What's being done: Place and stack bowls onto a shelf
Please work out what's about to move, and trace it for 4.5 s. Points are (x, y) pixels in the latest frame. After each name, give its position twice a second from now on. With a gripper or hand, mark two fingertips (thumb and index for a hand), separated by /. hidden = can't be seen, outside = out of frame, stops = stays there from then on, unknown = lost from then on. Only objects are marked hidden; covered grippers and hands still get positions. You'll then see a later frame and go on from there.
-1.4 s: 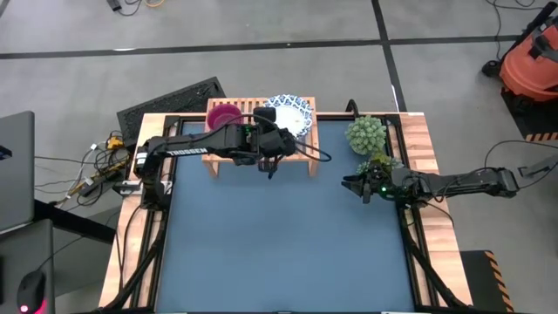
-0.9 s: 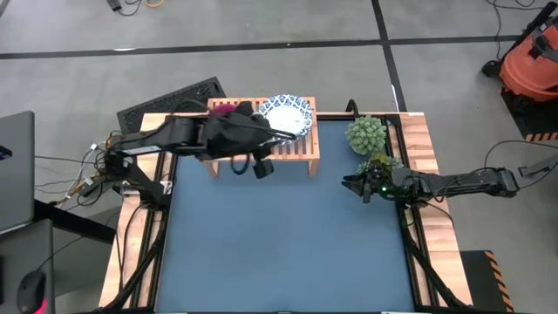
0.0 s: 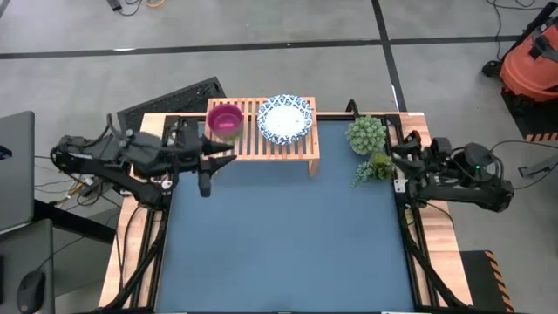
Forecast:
human hand: outside outside outside outside outside outside outside (1, 291)/(12, 276) (4, 297)/(17, 277) (10, 307)/(24, 279)
robot's left gripper: (236, 144)/(238, 152) (225, 170)/(225, 177) (214, 183)/(213, 189) (211, 188)/(210, 194) (216, 191)/(215, 197) stops
robot's right gripper: (392, 156)/(388, 145) (376, 167)/(373, 157) (361, 174)/(357, 165) (355, 176)/(353, 166) (352, 164)/(354, 156) stops

